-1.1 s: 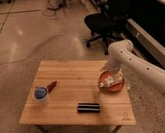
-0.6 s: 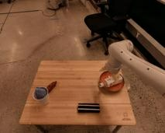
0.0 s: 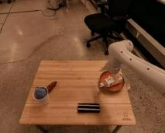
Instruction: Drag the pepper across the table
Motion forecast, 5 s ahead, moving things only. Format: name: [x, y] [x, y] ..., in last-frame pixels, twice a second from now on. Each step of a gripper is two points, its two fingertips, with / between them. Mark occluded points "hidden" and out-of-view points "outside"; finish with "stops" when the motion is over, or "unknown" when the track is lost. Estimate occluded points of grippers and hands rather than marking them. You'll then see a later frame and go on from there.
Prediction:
robot's right gripper: [113, 82]/[99, 71] [113, 82]/[99, 71] [113, 82]/[99, 71] [109, 75]/[95, 65] [100, 68]/[87, 59] [87, 68]/[75, 60] [80, 69]/[67, 61] [77, 70]/[65, 62] [77, 70]/[65, 62] [74, 71]/[61, 64] [66, 74]/[53, 68]

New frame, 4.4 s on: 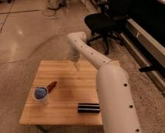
dark red pepper: [51, 87] [51, 87] [51, 87] [51, 87] [51, 87] [51, 87] [51, 87] [54, 85] [58, 82] [63, 79] [67, 77]
robot's right gripper: [75, 71]/[62, 64] [68, 73]/[55, 67] [62, 78]/[48, 72] [59, 83]/[46, 77] [58, 84]/[46, 78] [56, 85]/[48, 81] [54, 83]/[52, 82] [57, 80]/[56, 80] [62, 77]/[62, 77] [67, 74]/[67, 74] [72, 73]/[71, 72]

